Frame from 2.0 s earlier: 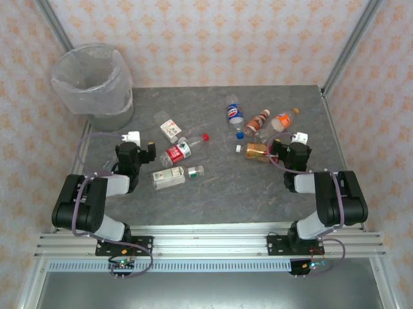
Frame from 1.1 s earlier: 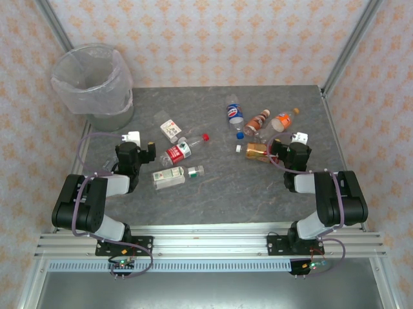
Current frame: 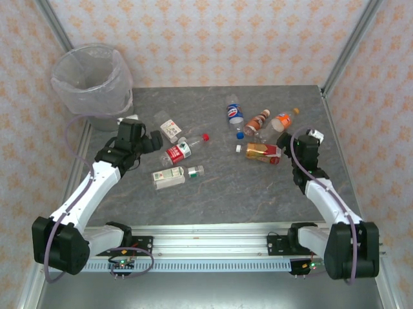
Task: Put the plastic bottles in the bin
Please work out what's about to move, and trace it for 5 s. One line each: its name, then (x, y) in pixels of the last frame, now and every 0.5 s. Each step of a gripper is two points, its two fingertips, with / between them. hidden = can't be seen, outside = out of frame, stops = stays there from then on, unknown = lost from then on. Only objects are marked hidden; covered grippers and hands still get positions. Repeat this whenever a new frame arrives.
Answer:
clear square bottle with green neck band: (176, 176) (176, 176) (175, 173) (177, 175) (180, 178) (183, 175) (193, 158) (190, 115) (132, 49) (89, 29) (90, 54)
robot's left gripper: (132, 142)/(156, 136) (153, 169)/(176, 176) (159, 173)/(179, 185) (167, 176)/(183, 186) (172, 175)/(186, 185) (175, 176)/(186, 182) (191, 157)/(201, 163) (184, 117)/(195, 120) (129, 64)/(143, 63) (87, 46)/(101, 42) (88, 71)/(102, 67)
robot's right gripper: (286, 136)/(306, 148) (276, 137)/(293, 149) (275, 137)/(293, 149) (275, 138)/(293, 150) (273, 136)/(291, 147) (270, 135)/(288, 146) (264, 134)/(282, 144) (266, 132)/(284, 142) (267, 131)/(285, 140) (269, 131)/(288, 140) (270, 132)/(290, 141)

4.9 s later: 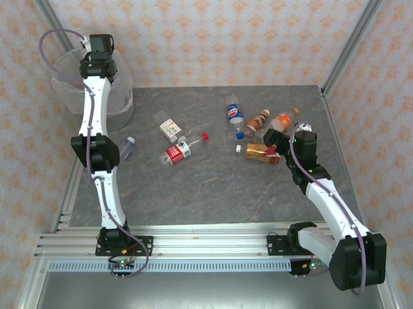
gold and red label bottle: (260, 153) (260, 153) (260, 153) (260, 153) (260, 153) (257, 154) (250, 159) (242, 162) (234, 164) stops
robot's left gripper: (87, 67)/(100, 64) (89, 73)/(108, 68) (86, 69)/(110, 61) (86, 58)/(111, 49) (119, 66)/(143, 57) (144, 100)/(166, 92) (145, 108)/(166, 100) (146, 110)/(167, 102) (147, 112)/(168, 104) stops
robot's right gripper: (270, 132)/(289, 141) (271, 132)/(290, 141) (270, 144)/(290, 152) (268, 146)/(289, 154) (265, 142)/(286, 148) (256, 141)/(276, 145) (252, 153)/(272, 157) (249, 162)/(270, 165) (234, 173)/(255, 173) (243, 174)/(263, 163) (238, 174)/(254, 159)

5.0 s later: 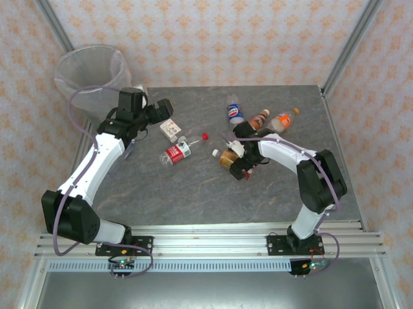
gold and red label bottle: (233, 164) (235, 162) (234, 157) (232, 146) (229, 137) (227, 134) (226, 132) (223, 133) (204, 127) (174, 97) (136, 71)
robot's left gripper: (146, 114)/(167, 106) (146, 116)/(167, 108) (150, 119)/(171, 110) (194, 135)/(211, 127) (212, 130)/(227, 123) (221, 126)/(235, 122) (221, 123)/(232, 121) (218, 125)/(228, 123) (198, 117)/(209, 115) (167, 87)/(180, 85) (121, 50)/(137, 46)
robot's right gripper: (239, 174)/(254, 159) (240, 176)/(251, 166) (241, 173)/(251, 165) (236, 161)/(247, 155) (227, 152)/(238, 147) (224, 148)/(234, 144) (222, 146)/(232, 143) (218, 144)/(234, 138) (226, 137)/(246, 132) (242, 124)/(263, 129) (246, 126)/(266, 135)

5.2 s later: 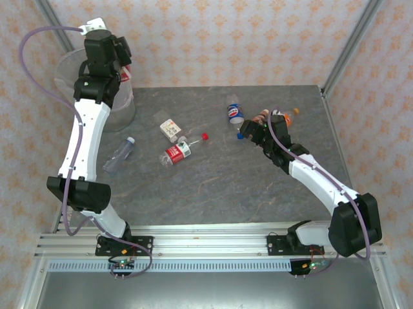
gold and red label bottle: (120, 61) (98, 52) hidden hidden hidden hidden hidden hidden hidden hidden hidden
clear unlabelled bottle with white cap: (119, 156) (119, 156) (119, 156) (119, 156) (119, 156) (119, 156) (119, 156) (120, 155) (123, 155) (137, 151) (135, 150)
robot's left gripper: (102, 48)/(117, 42) (75, 38)/(90, 31) (87, 61)/(101, 56) (85, 64)/(107, 54) (92, 57)/(115, 44) (110, 90)/(134, 79) (108, 129)/(133, 123) (103, 157)/(126, 152) (115, 158)/(137, 153) (125, 155)/(146, 153) (130, 153)/(143, 152)

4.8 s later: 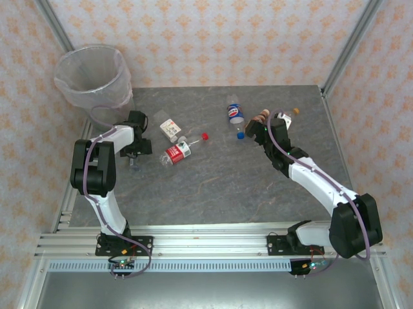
clear unlabelled bottle with white cap: (135, 150) (136, 150) (142, 137) (147, 117) (146, 85) (133, 52) (101, 34) hidden hidden hidden hidden
robot's left gripper: (128, 153)/(145, 152) (132, 152)/(143, 151) (139, 141)/(149, 141) (146, 123)/(155, 121) (142, 82)/(152, 81) (126, 48)/(137, 47) (88, 35)/(100, 33) (81, 50)/(92, 49) (70, 62)/(87, 59) (67, 64)/(92, 57) (81, 52)/(108, 46)
robot's right gripper: (254, 125)/(273, 135) (254, 125)/(274, 136) (254, 126)/(274, 136) (253, 128)/(273, 138) (254, 130)/(274, 140) (257, 129)/(276, 139) (259, 131)/(279, 142) stops

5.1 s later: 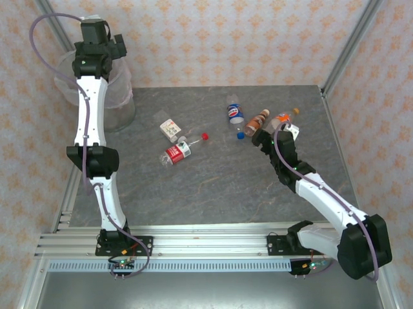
orange label bottle with orange cap: (279, 124) (279, 124) (279, 124) (279, 124) (278, 124) (282, 124) (286, 125) (286, 122) (285, 116) (267, 115) (245, 114)
robot's left gripper: (87, 48)/(114, 42) (122, 59)/(148, 56) (132, 91)/(155, 84) (129, 104)/(153, 96) (128, 107)/(151, 99) (128, 110)/(152, 102) (129, 111)/(152, 103) (132, 112)/(155, 104) (146, 117)/(167, 109) (175, 114)/(193, 110) (212, 117)/(227, 113)
robot's right gripper: (261, 132)/(281, 143) (264, 135)/(284, 145) (268, 134)/(286, 147) (267, 127)/(282, 140) (268, 128)/(281, 141) (268, 132)/(279, 143) (273, 133)/(283, 143) (279, 143)/(290, 152) (276, 139)/(288, 147) (257, 134)/(269, 139) (239, 136)/(250, 138)

